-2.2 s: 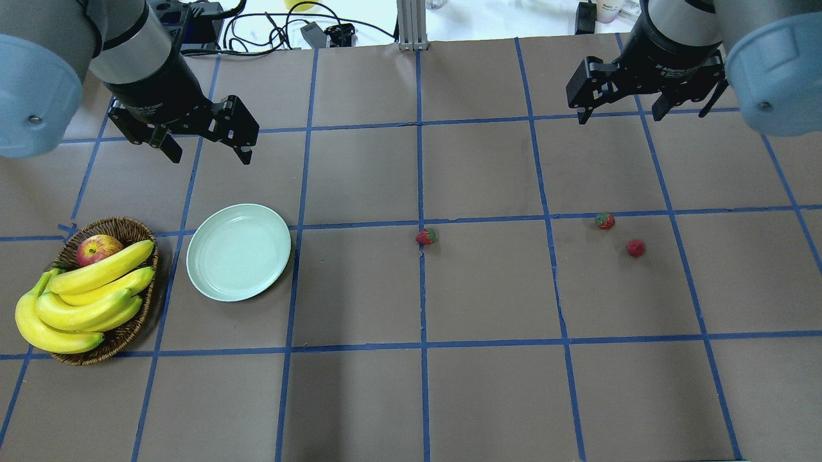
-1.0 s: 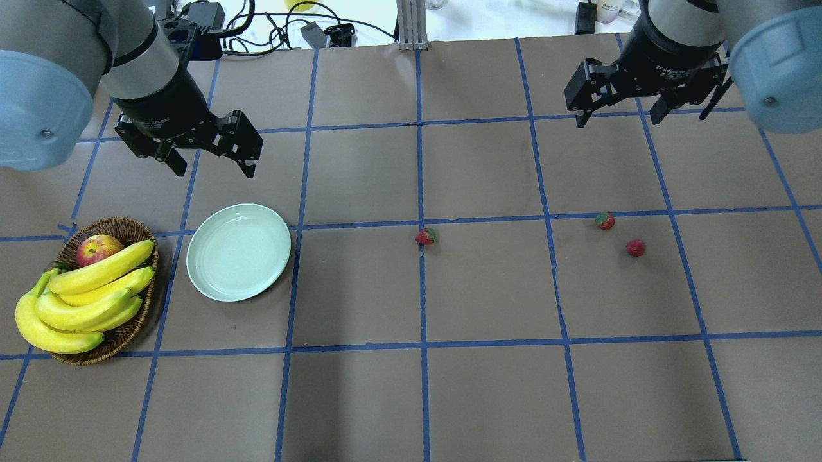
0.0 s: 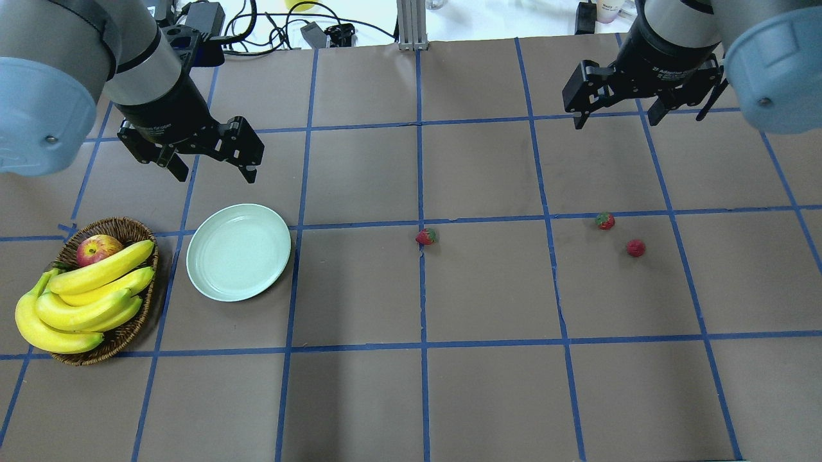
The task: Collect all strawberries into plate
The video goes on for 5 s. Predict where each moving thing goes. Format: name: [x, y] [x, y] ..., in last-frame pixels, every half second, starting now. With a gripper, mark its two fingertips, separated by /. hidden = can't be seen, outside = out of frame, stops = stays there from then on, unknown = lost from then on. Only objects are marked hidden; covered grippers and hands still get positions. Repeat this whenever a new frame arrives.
red strawberry: [425, 237] [425, 237] [425, 237] [425, 237] [426, 237] [426, 235] [378, 229] [351, 244] [355, 249] [365, 253] [362, 262]
robot's right gripper: [579, 123]/[647, 120] [509, 158]/[567, 160] [432, 200]/[480, 204] [418, 233]/[460, 236] [417, 237]/[446, 240] [421, 236]/[437, 238] [372, 228]/[389, 232] [339, 246]/[356, 250] [348, 243]/[392, 249] [437, 198]/[486, 199] [538, 201]/[587, 201]

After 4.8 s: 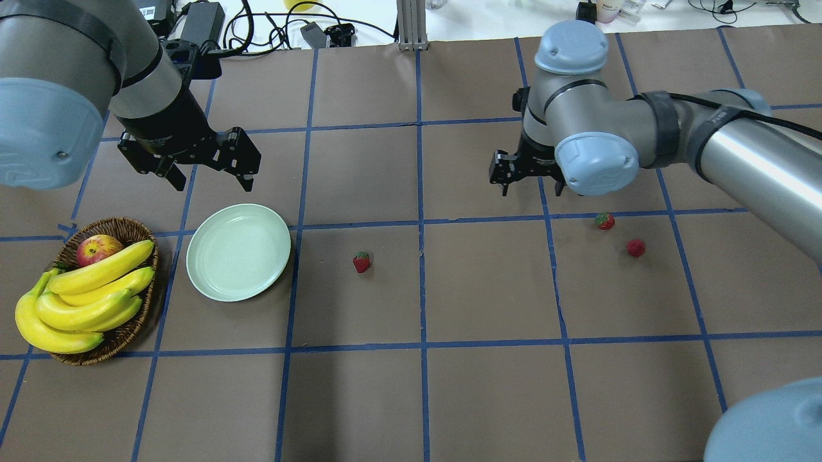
red strawberry: [604, 221] [604, 221] [604, 221] [605, 221] [606, 219] [605, 216] [567, 216] [497, 233] [417, 260] [383, 272] [384, 272]
robot's right gripper: [507, 192]/[556, 192] [559, 213]/[605, 208] [578, 226]/[619, 219] [590, 227]/[622, 222] [594, 225]/[616, 221] [596, 222]/[614, 219] [578, 215]/[594, 214] [454, 252]/[469, 254] [373, 274]/[388, 278] [358, 270]/[395, 278] [426, 222]/[475, 229]

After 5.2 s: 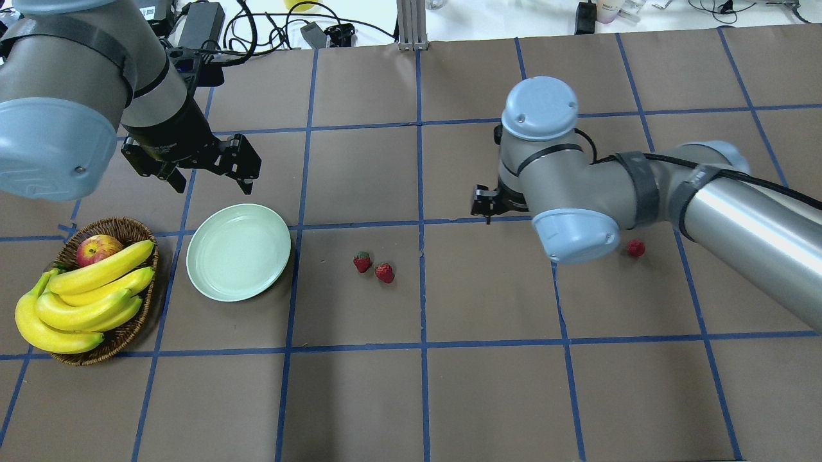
red strawberry: [635, 248] [635, 248] [635, 248] [630, 247] [611, 244] [559, 240] [444, 236] [379, 238] [370, 243] stops
robot's right gripper: [489, 218]/[540, 220] [611, 236]/[659, 234] [619, 248]/[658, 246] [621, 254]/[650, 252] [625, 254]/[642, 253] [557, 241]/[573, 241] [429, 241]/[444, 245] [369, 244]/[384, 249] [362, 242]/[399, 254] [395, 203]/[447, 214] [514, 125]/[581, 131]

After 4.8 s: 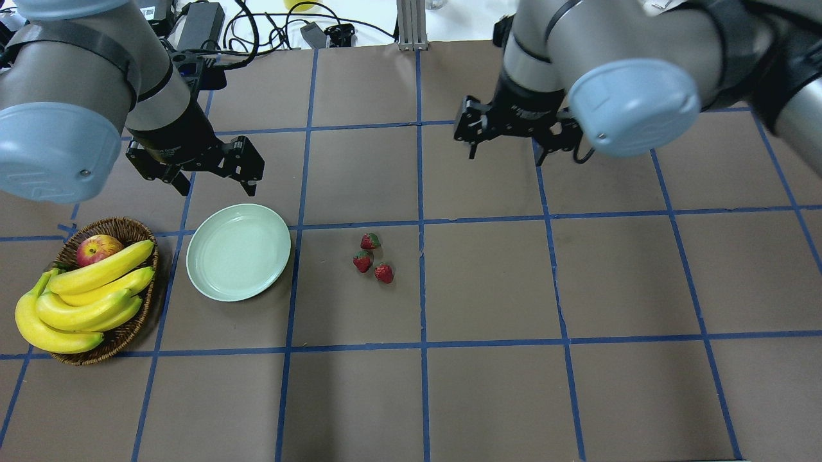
red strawberry: [370, 243] [370, 243] [370, 243] [370, 243] [370, 243] [370, 243] [365, 226] [358, 204] [307, 177] [240, 197] [214, 231]
robot's left gripper: [191, 191]/[251, 191] [210, 179]/[269, 172] [274, 170]/[326, 165] [320, 195]/[365, 197] [337, 223]/[379, 227] [347, 234]/[386, 239] [360, 242]/[383, 245] [361, 221]/[377, 223] [304, 175]/[322, 177] [230, 197]/[246, 199] [210, 236]/[225, 238]
robot's right gripper: [473, 154]/[533, 161] [544, 105]/[617, 108] [544, 96]/[617, 96] [549, 86]/[621, 84] [548, 89]/[620, 88] stops

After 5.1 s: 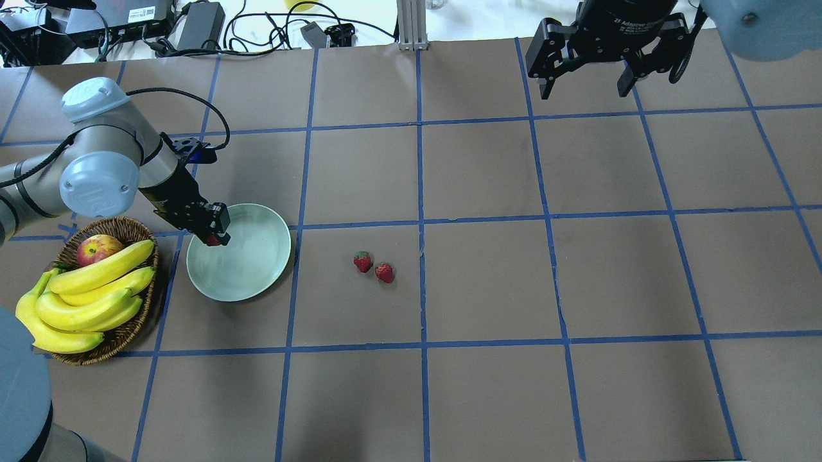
red strawberry: [362, 262] [362, 262] [362, 262] [362, 262] [362, 262] [362, 262] [362, 262] [354, 260] [310, 252] [266, 244] [238, 243]
robot's left gripper: [210, 240]/[226, 242] [202, 231]/[242, 232] [244, 207]/[289, 207] [299, 223]/[347, 211] [327, 249]/[371, 233] [336, 263]/[378, 247] [342, 270]/[378, 256] [353, 262]/[368, 256] [315, 211]/[331, 206] [245, 220]/[261, 218] [230, 246]/[245, 244]

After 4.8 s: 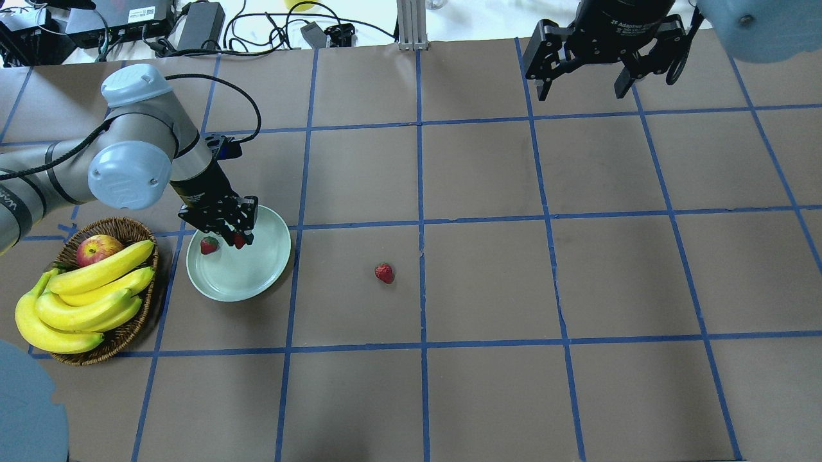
red strawberry: [384, 272] [384, 272] [384, 272] [384, 272] [384, 272] [384, 272] [383, 273] [367, 239] [286, 210] [263, 244] [240, 278]
robot's left gripper: [235, 242]/[251, 241] [214, 243]/[250, 240] [241, 219]/[287, 211] [321, 228]/[369, 217] [354, 260]/[398, 244] [361, 281]/[403, 263] [375, 284]/[396, 275] [369, 248]/[385, 242] [281, 219]/[297, 215] [245, 230]/[262, 227] [224, 219]/[267, 211]

